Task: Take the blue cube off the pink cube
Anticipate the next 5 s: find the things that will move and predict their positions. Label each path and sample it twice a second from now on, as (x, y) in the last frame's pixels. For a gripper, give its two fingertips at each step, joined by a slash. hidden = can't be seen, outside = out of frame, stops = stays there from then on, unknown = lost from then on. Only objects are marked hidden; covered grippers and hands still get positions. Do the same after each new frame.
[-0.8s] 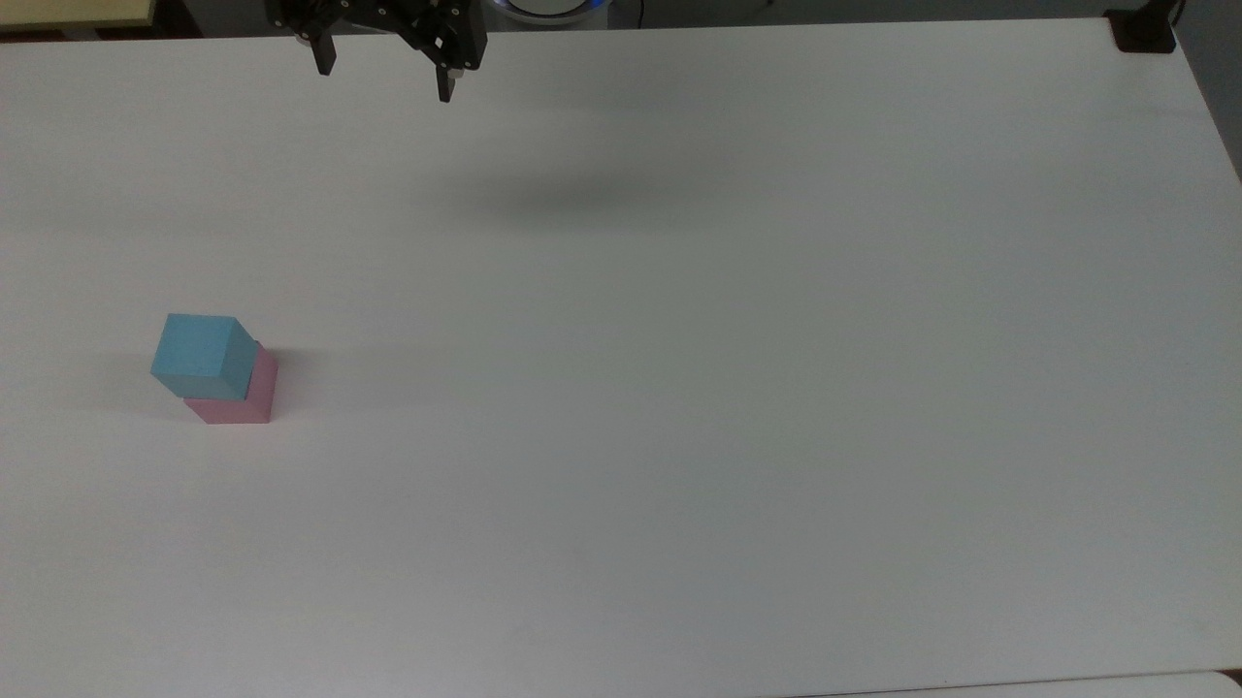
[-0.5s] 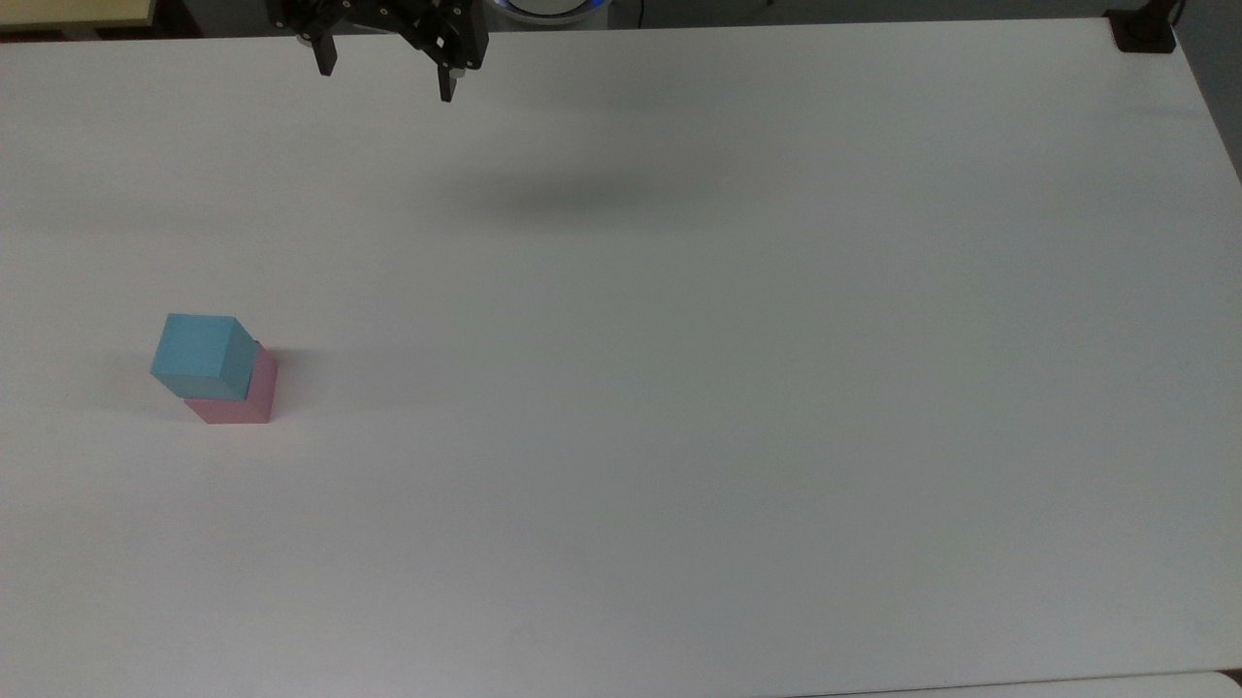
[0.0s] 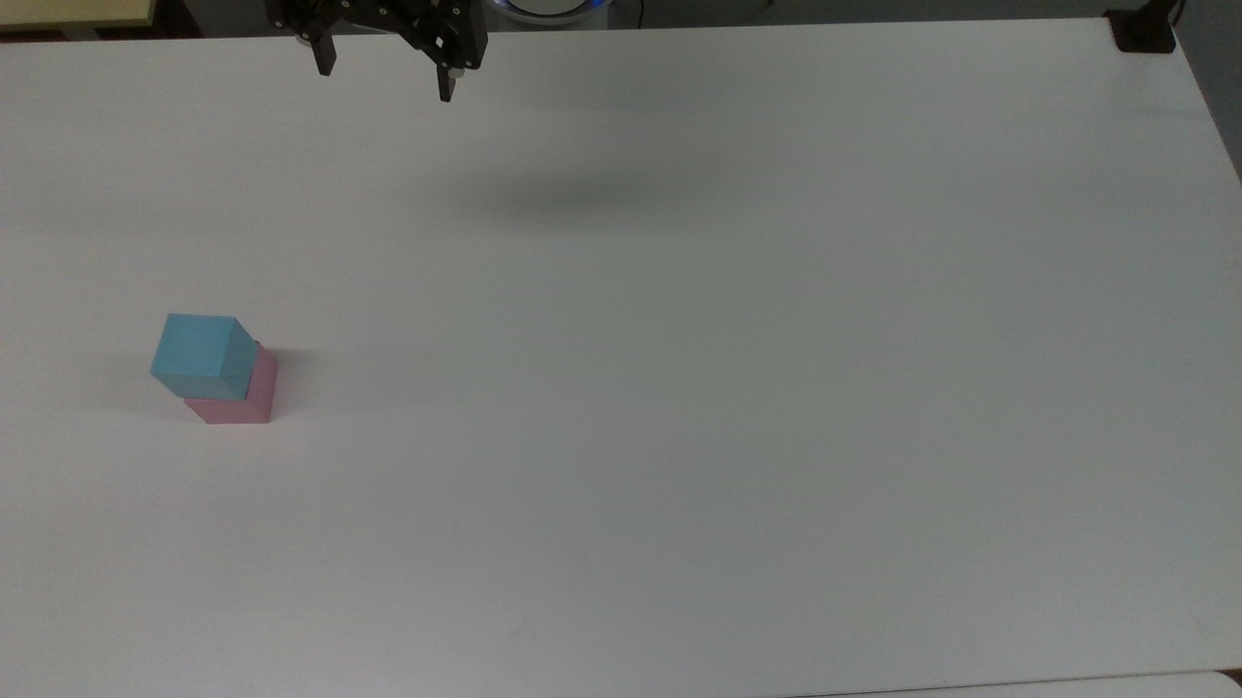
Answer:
blue cube: (204, 357) (204, 357) (204, 357) (204, 357) (204, 357) (207, 358) (215, 358) (270, 352) (494, 366) (587, 364) (586, 364)
gripper: (337, 77)/(445, 102) (337, 77)/(445, 102) (258, 101)/(367, 117) (205, 251)/(303, 271) (173, 307)/(268, 327) (172, 352)/(264, 373) (190, 366)/(249, 380) (222, 358)/(286, 369) (496, 391)/(556, 391) (547, 383)/(638, 380) (481, 242)/(585, 245)

